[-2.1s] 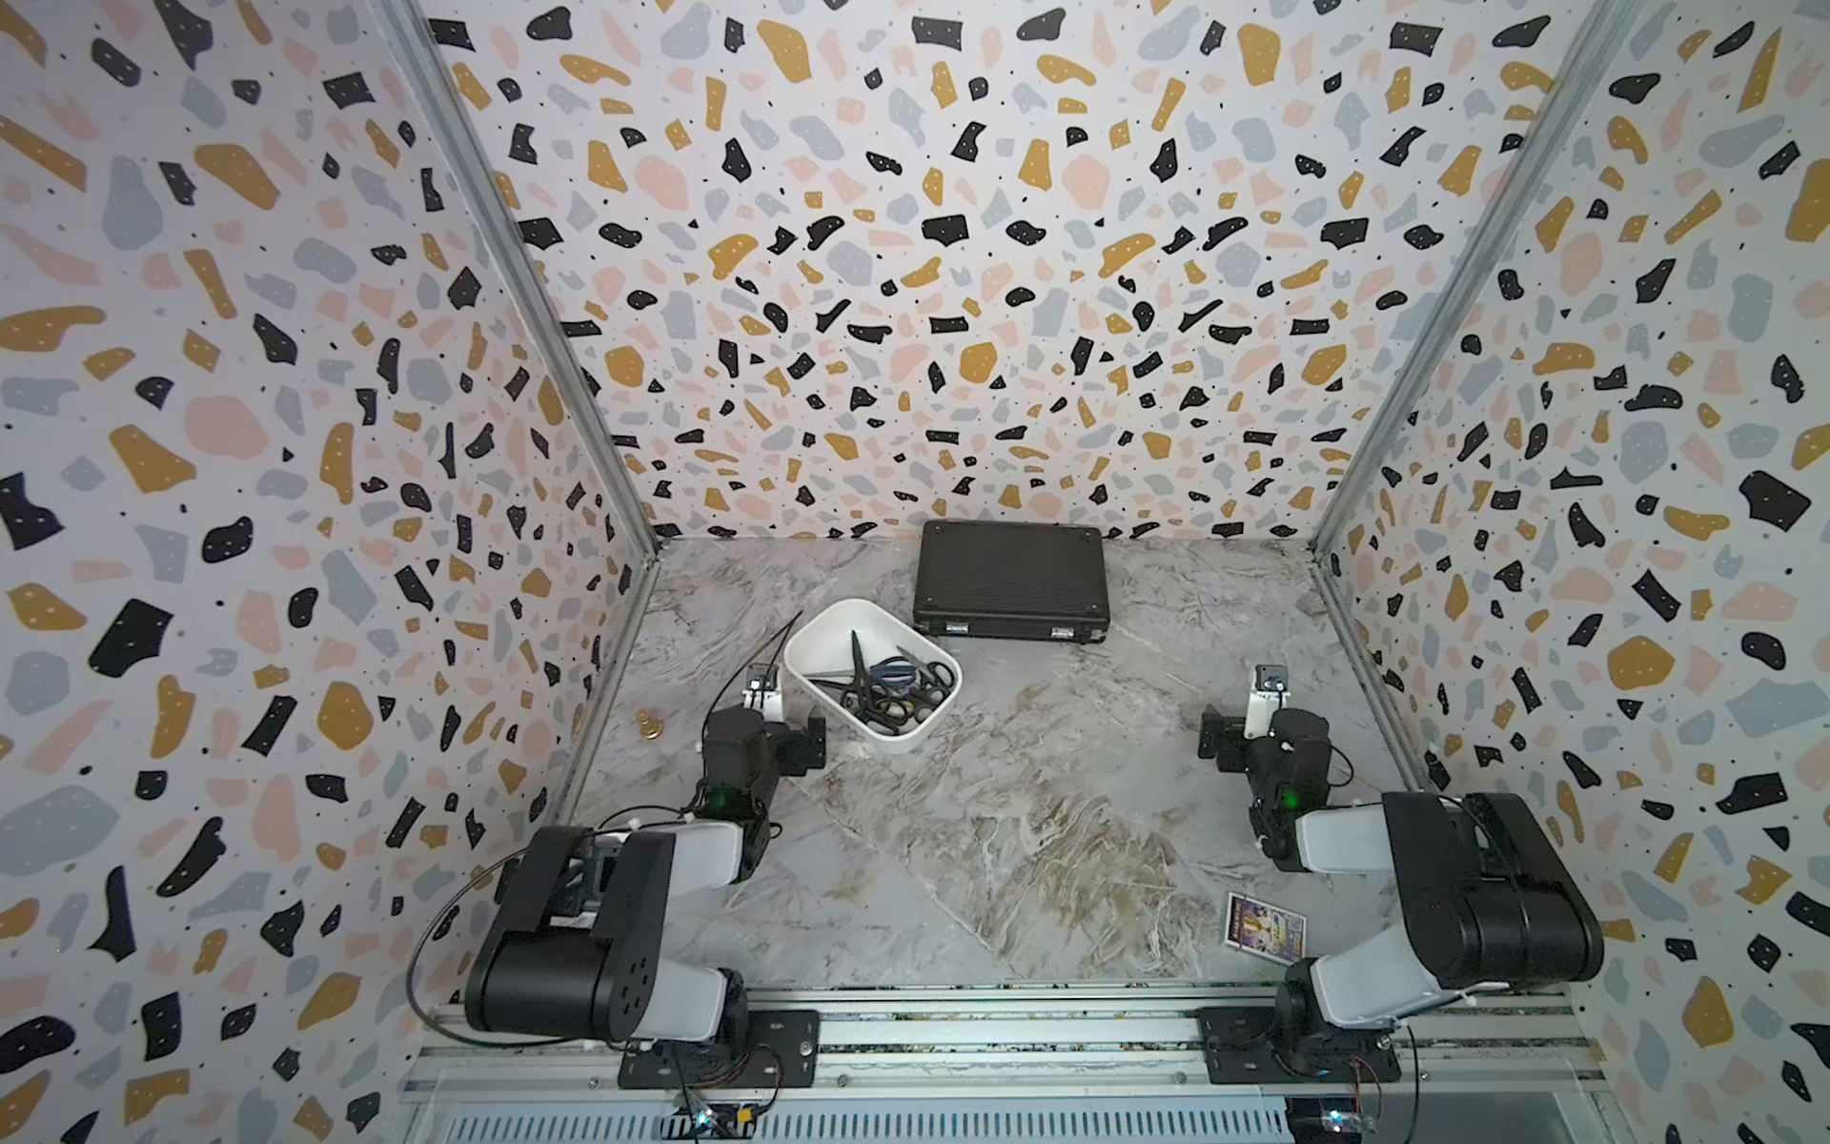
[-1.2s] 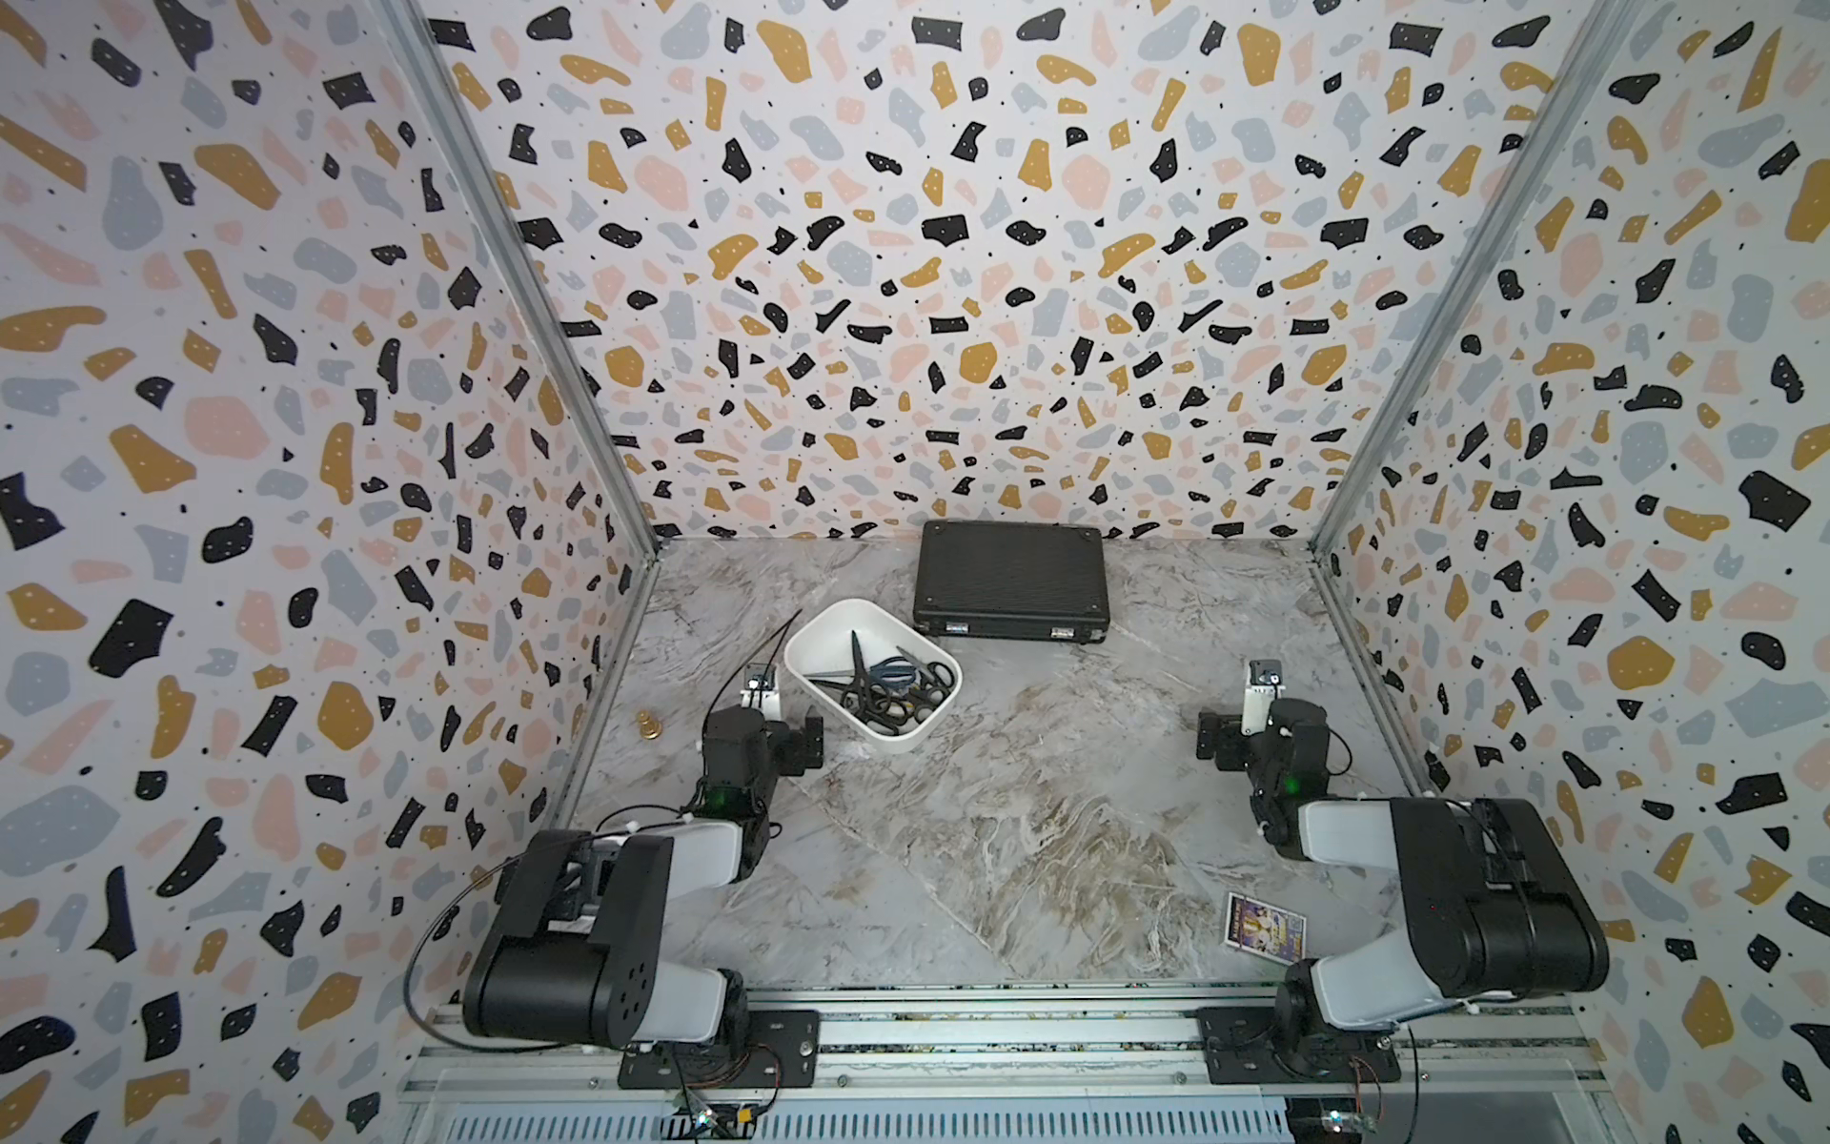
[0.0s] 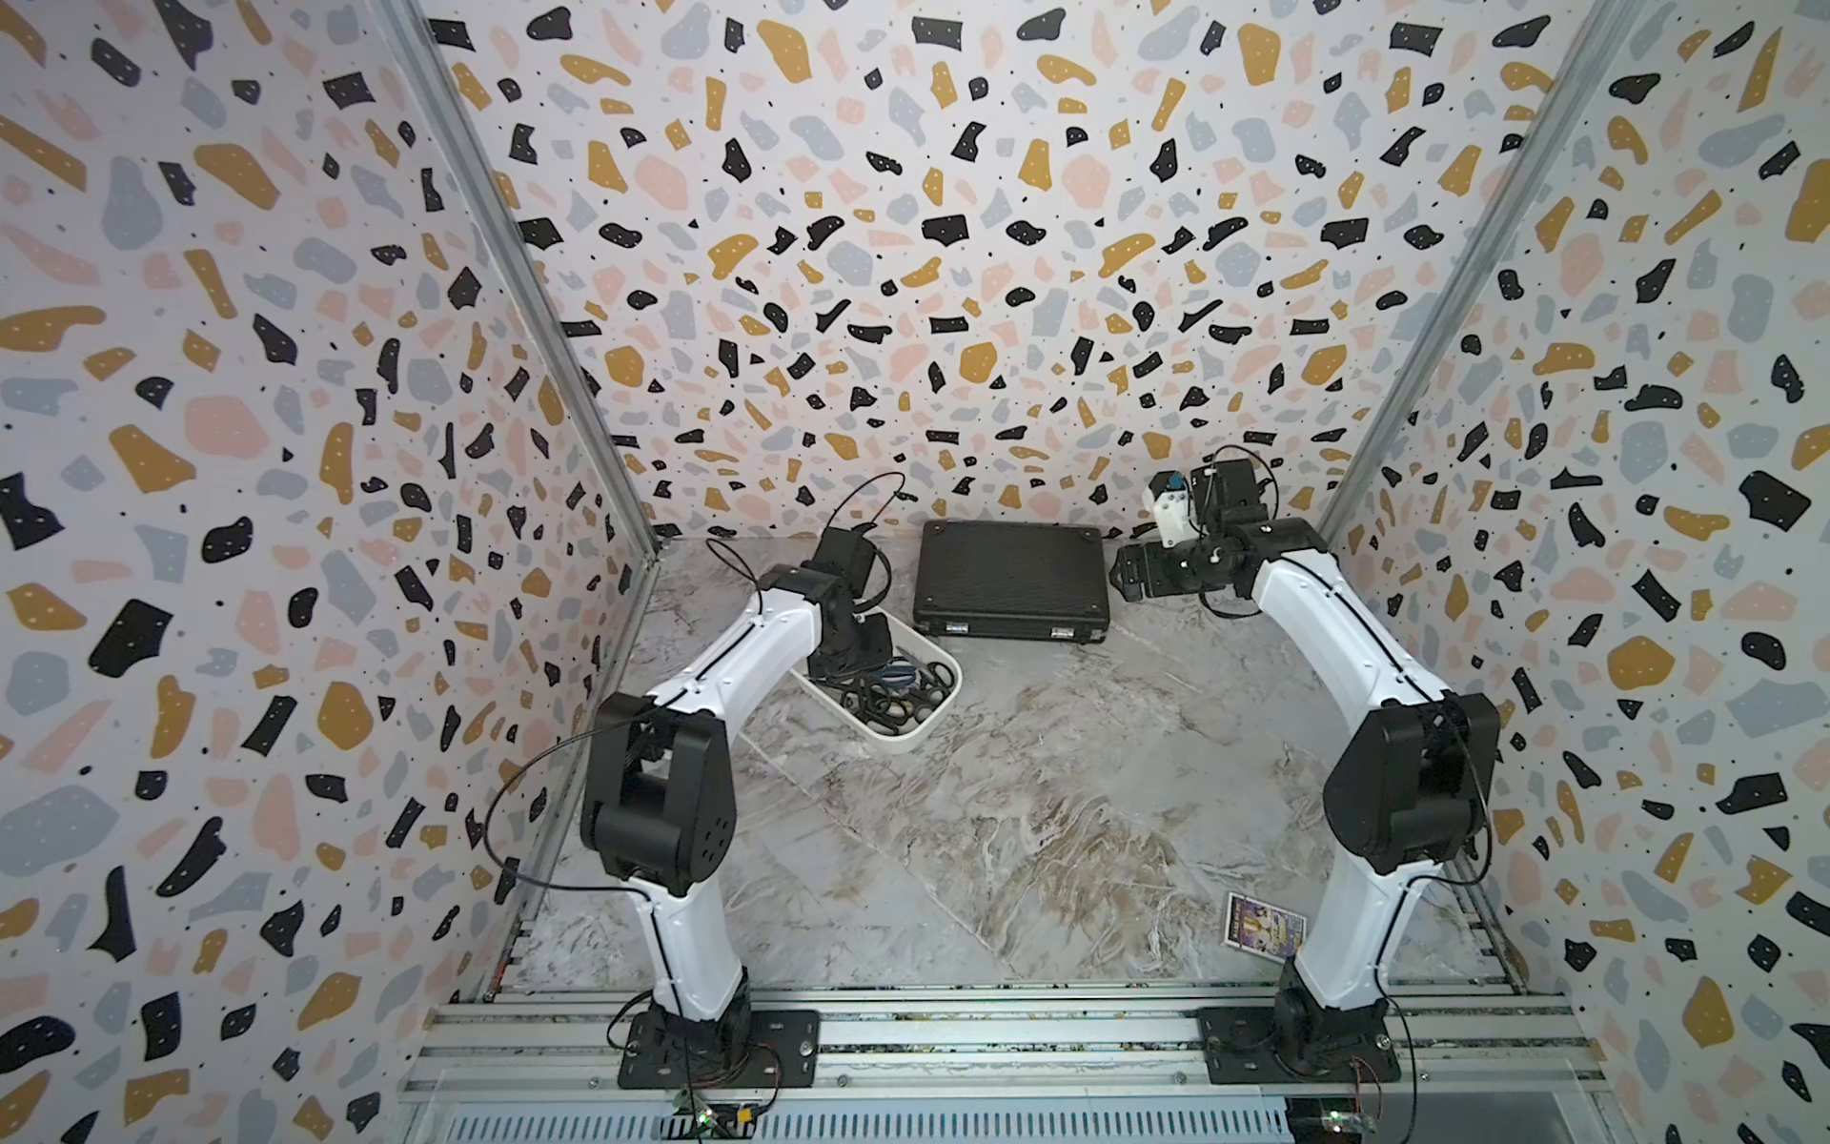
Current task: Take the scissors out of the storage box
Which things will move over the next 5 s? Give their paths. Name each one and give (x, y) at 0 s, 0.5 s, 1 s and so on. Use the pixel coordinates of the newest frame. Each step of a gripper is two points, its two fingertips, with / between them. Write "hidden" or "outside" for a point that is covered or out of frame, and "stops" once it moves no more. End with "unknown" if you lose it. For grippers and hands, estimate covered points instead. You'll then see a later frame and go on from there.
all-black scissors: (861, 678) (861, 678) (854, 672) (821, 643) (785, 802) (822, 823) (836, 813) stops
robot's left gripper: (861, 666)/(883, 660) (859, 688)/(878, 684) (862, 692)/(872, 691) (839, 634)/(851, 632) (796, 822)/(809, 819) (826, 840)/(838, 838) (835, 836)/(847, 835) (825, 766)/(860, 761) (886, 702)/(914, 697) (863, 704)/(888, 695) (868, 693)/(889, 685)
robot's right gripper: (1114, 576)/(1170, 570) (1110, 581)/(1164, 574) (1110, 585)/(1164, 577) (1106, 591)/(1158, 583) (1097, 612)/(1149, 604) (1100, 612)/(1155, 604) (1100, 612)/(1156, 603) (1101, 613)/(1157, 603) (1088, 612)/(1142, 606) (1087, 624)/(1140, 620) (1082, 632)/(1135, 627)

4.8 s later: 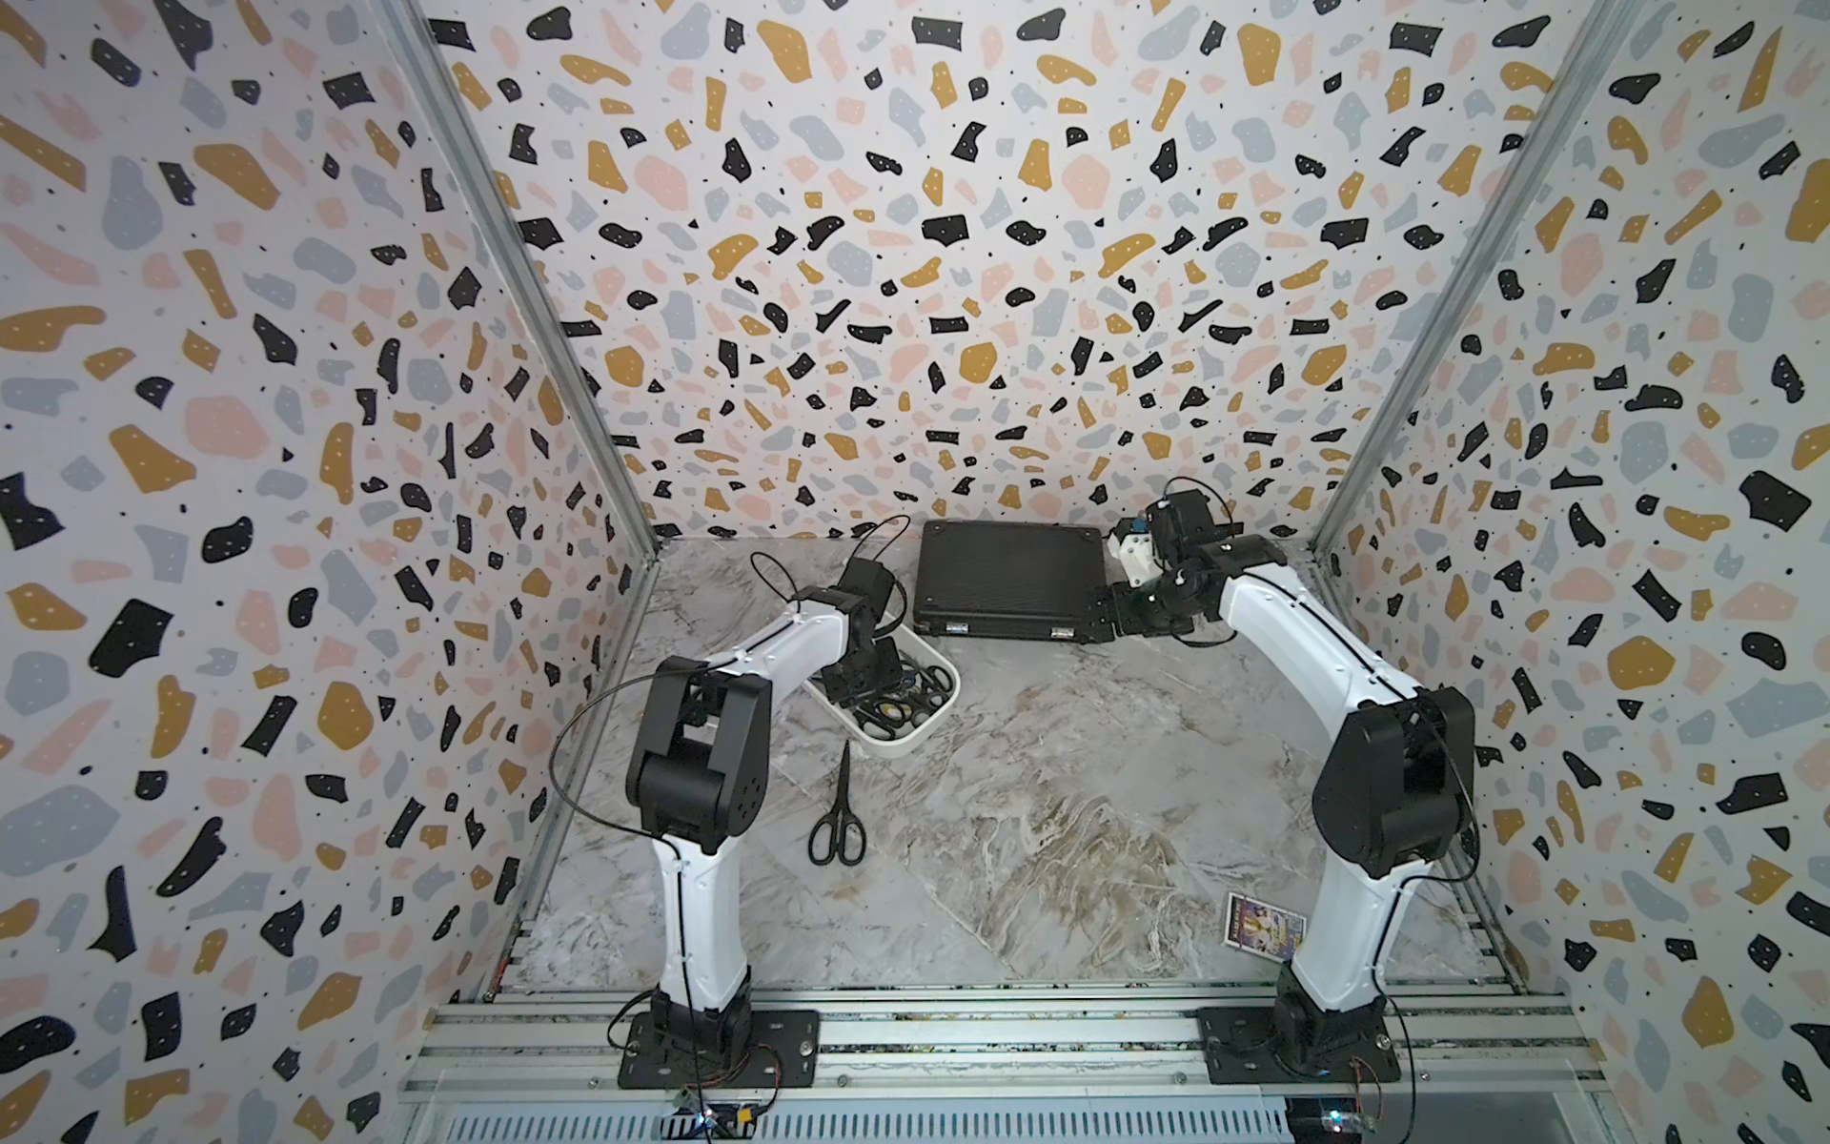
black-handled scissors with silver blades: (909, 681) (909, 681) (909, 681) (907, 681) (905, 688) (895, 692) (888, 685) (870, 679) (863, 678) (862, 659) (877, 761)
robot's left gripper: (865, 694)/(889, 685) (874, 709)/(893, 699) (882, 704)/(893, 695) (879, 691)/(887, 686) (890, 669)/(898, 665) (899, 723)/(899, 723) (891, 691)/(914, 688) (856, 678)/(876, 679) (856, 685)/(869, 685) (862, 659)/(871, 658) (886, 781)/(897, 782)

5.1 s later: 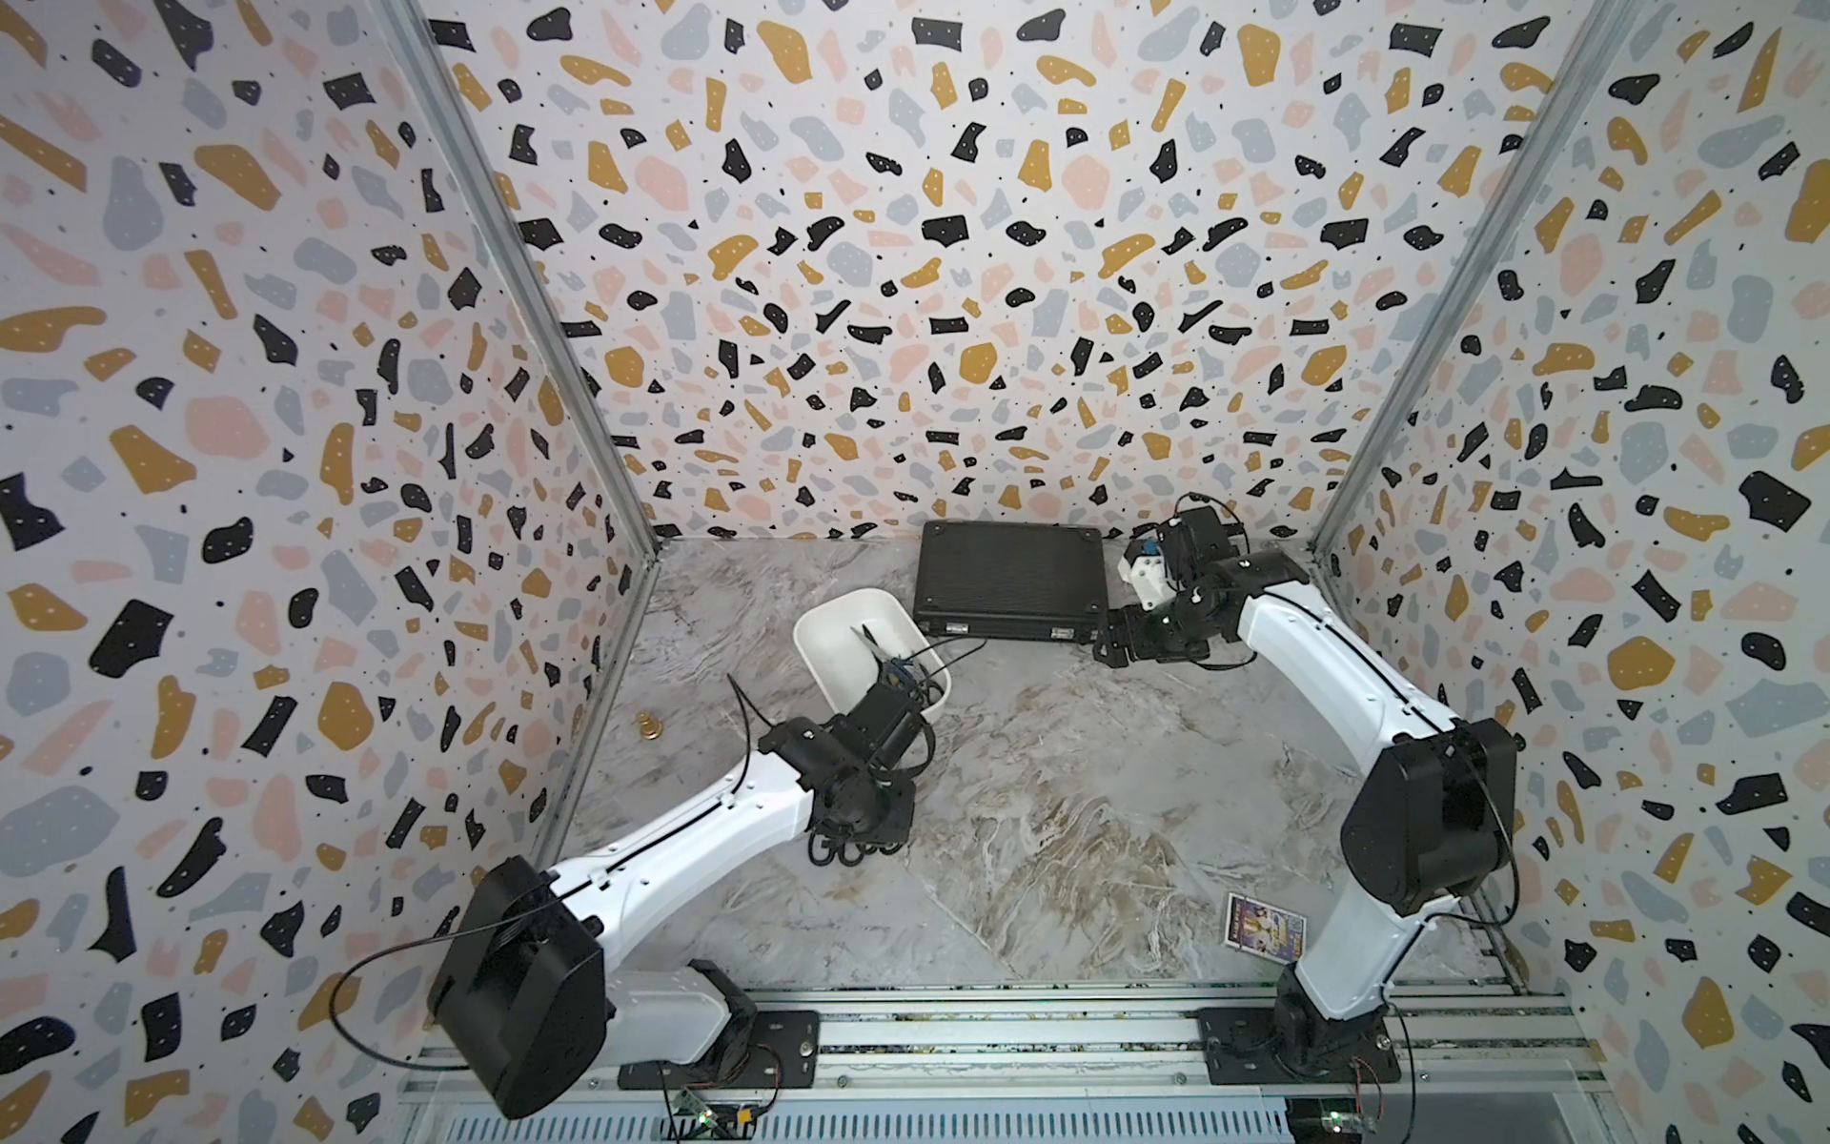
black-handled scissors with silver blades: (884, 812) (892, 852) (906, 809) stops
blue-handled scissors: (898, 672) (898, 672) (898, 672) (898, 672) (898, 672) (898, 672) (896, 672) (875, 678) (872, 676) (864, 655) (926, 715)
robot's left gripper: (884, 821)/(895, 822) (889, 872)/(900, 873) (903, 832)/(915, 832) (908, 793)/(932, 793) (898, 670)/(921, 665) (902, 646)/(922, 639) (895, 673)/(912, 666) (870, 678)/(886, 672) (871, 678)/(879, 676) (873, 652)/(883, 650) (935, 712)/(945, 711)

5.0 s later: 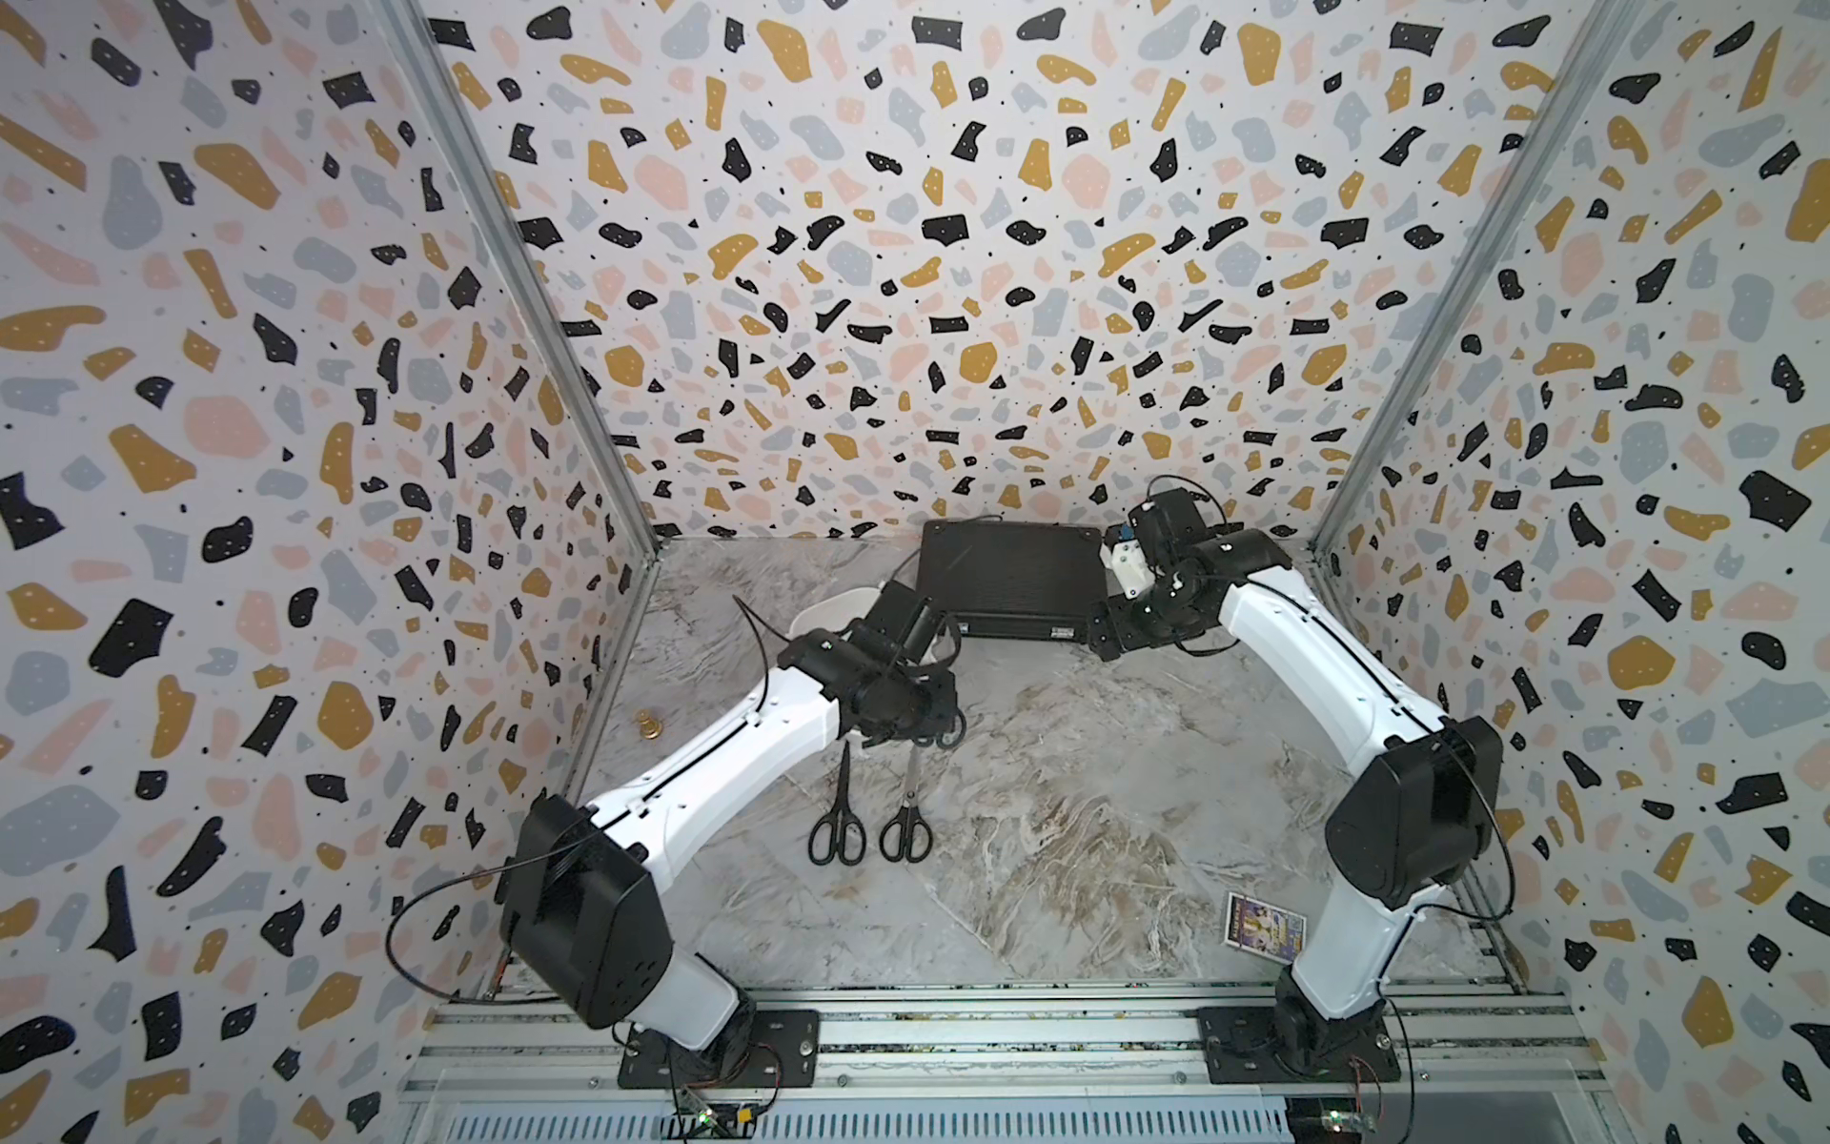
blue-handled scissors: (926, 715) (960, 791) (966, 807) stops
robot's left gripper: (935, 712)/(945, 711) (957, 831)/(967, 831) (967, 831)/(977, 830) (973, 825)/(983, 824) (969, 797)/(994, 795) (900, 644)/(921, 642) (871, 688)/(887, 692) (869, 706)/(884, 709) (869, 702)/(881, 703) (866, 706)/(880, 707) (879, 698)/(879, 698)
robot's right gripper: (1092, 644)/(1149, 630) (1115, 671)/(1174, 659) (1113, 671)/(1172, 661) (1109, 670)/(1168, 661) (1109, 670)/(1168, 661) (1098, 662)/(1156, 654) (1087, 672)/(1142, 664) (1085, 671)/(1140, 663) (1084, 665)/(1139, 657) stops

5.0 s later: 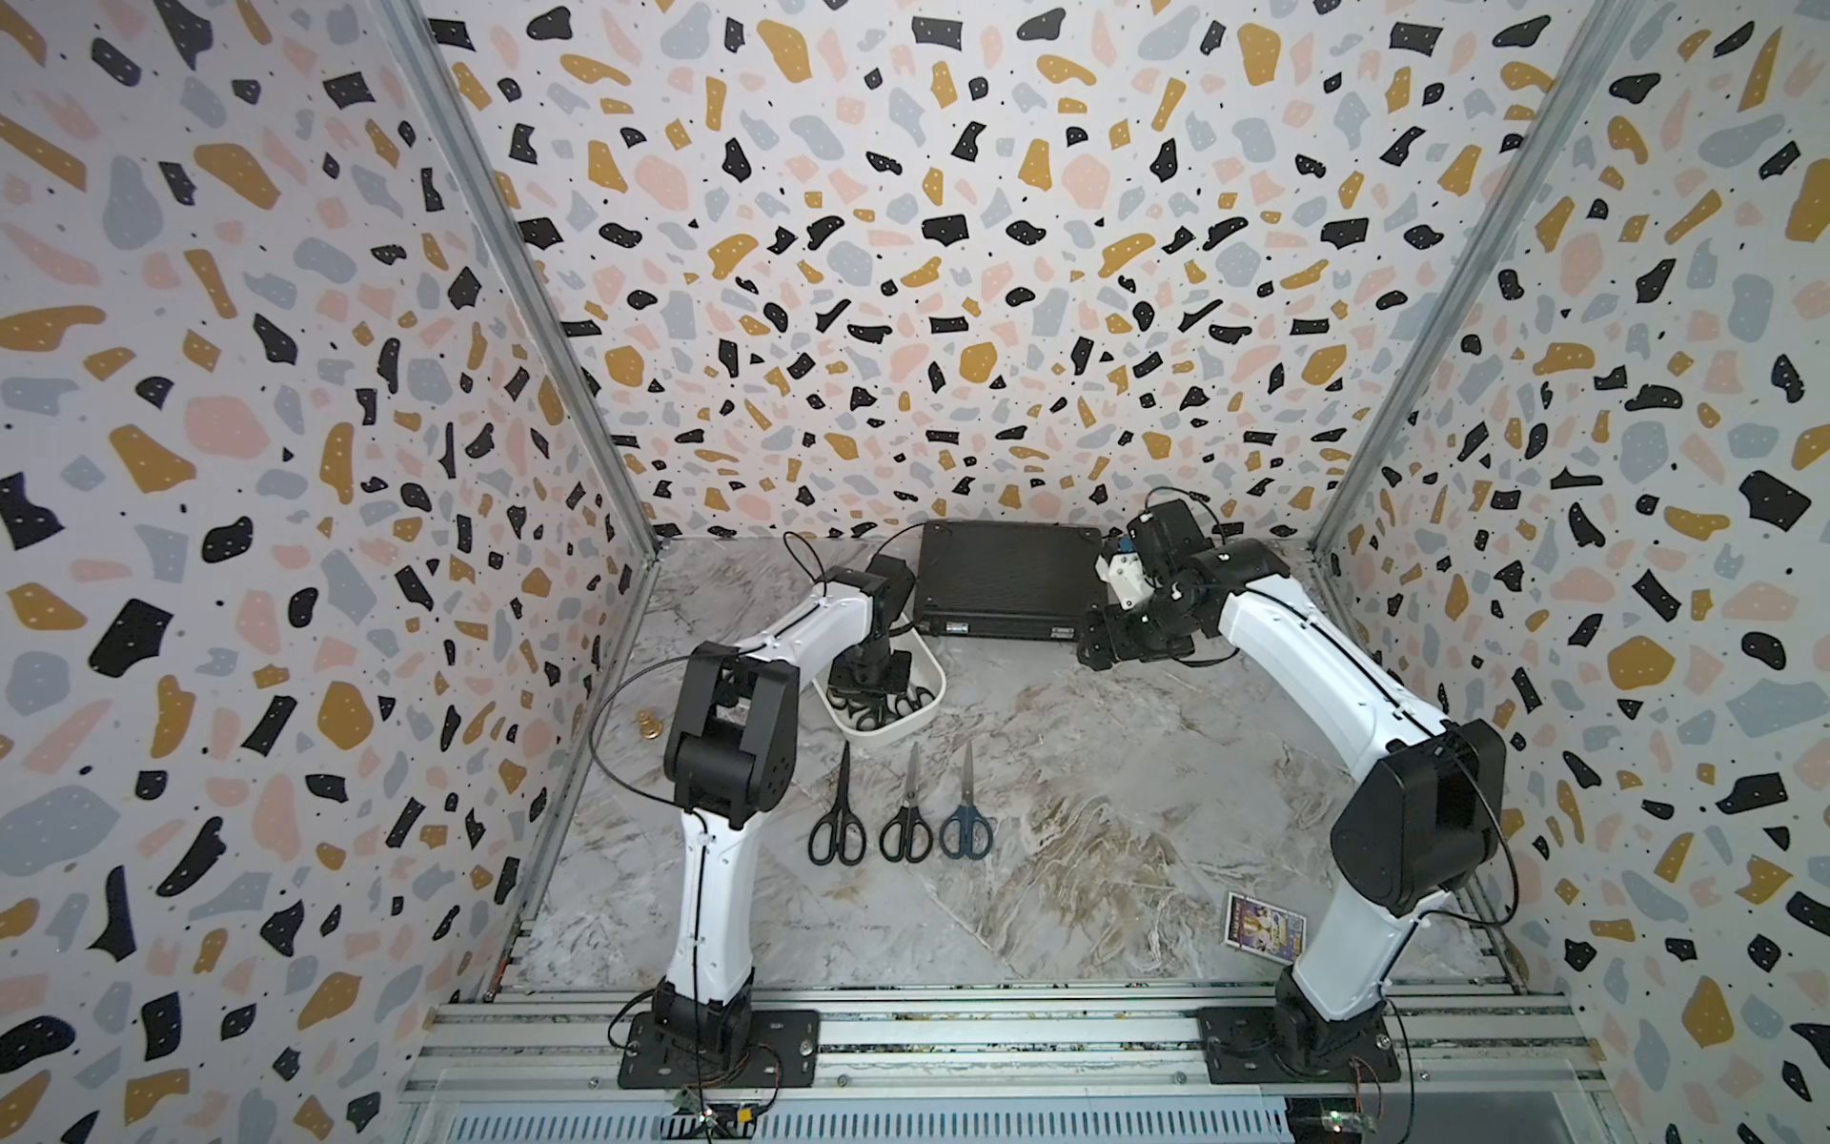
yellow and black scissors: (861, 678) (855, 675) (855, 675) (855, 675) (861, 659) (877, 620) (981, 650) (1002, 653) (1012, 658) (1041, 713) (1032, 795)
robot's left gripper: (878, 699)/(878, 699) (879, 633)/(899, 634) (845, 652)/(865, 654) (844, 689)/(863, 692) (853, 688)/(858, 689) (886, 617)/(891, 617) (989, 659)/(996, 659) (1008, 663)/(1013, 662) (1009, 667)/(1016, 666) (955, 683)/(1023, 687) (885, 665)/(956, 665)
robot's right gripper: (1080, 657)/(1134, 649) (1079, 657)/(1133, 649) (1078, 659)/(1133, 650) (1078, 661)/(1132, 651) (1078, 661)/(1132, 651) (1051, 615)/(1102, 609) (1014, 610)/(1049, 617) (1002, 628)/(1027, 635) (1004, 649)/(1007, 651) (1035, 702)/(1040, 704) (1026, 802)/(1031, 804)

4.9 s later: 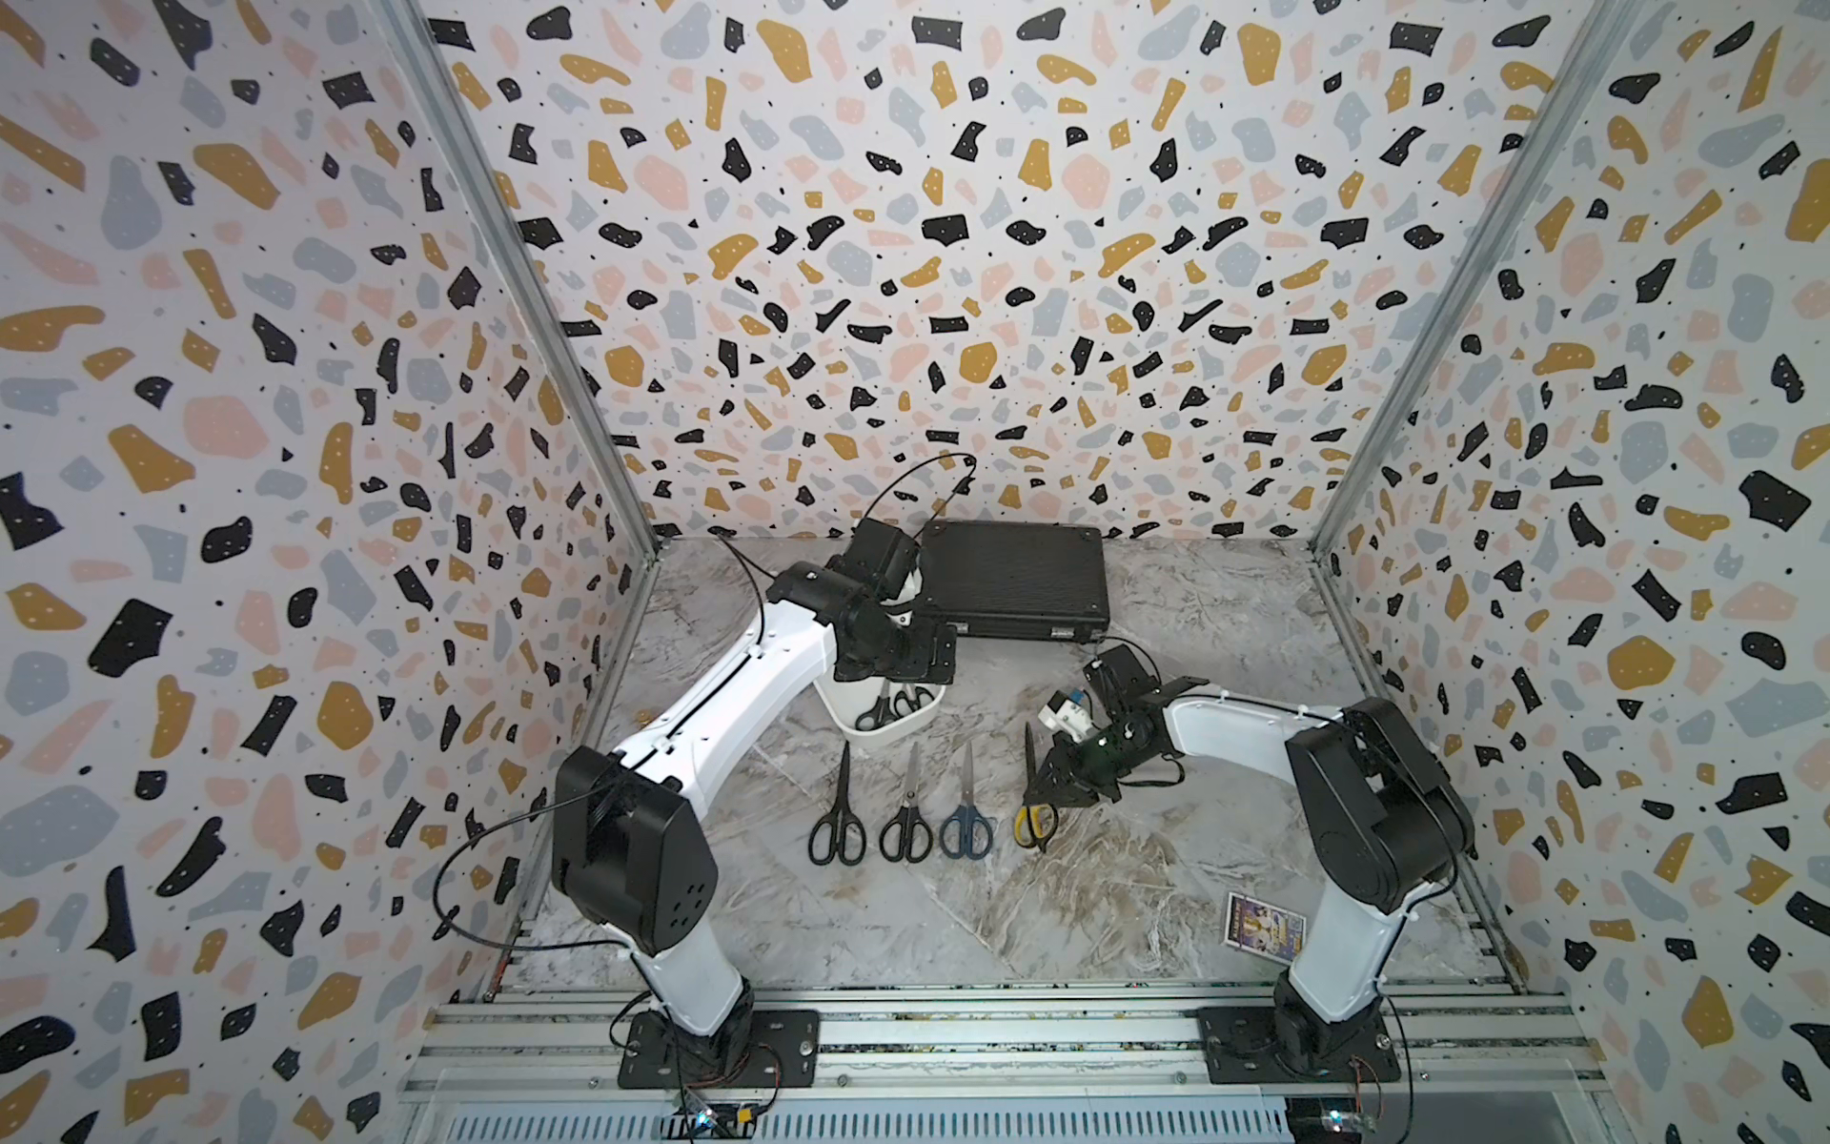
robot's left gripper: (887, 664)/(957, 664) (872, 661)/(943, 660) (864, 665)/(922, 665) (861, 672)/(886, 672) (866, 698)/(891, 698) (861, 688)/(885, 690) (867, 671)/(891, 670) (843, 680)/(869, 685) (850, 694)/(869, 700) (860, 684)/(879, 688) (853, 698)/(872, 704)
robot's right gripper: (1028, 799)/(1033, 801) (1020, 794)/(1024, 796) (1031, 809)/(1050, 813) (1053, 783)/(1074, 782) (1047, 768)/(1067, 768) (1040, 757)/(1059, 756) (1034, 753)/(1054, 752) (1031, 754)/(1051, 754) stops

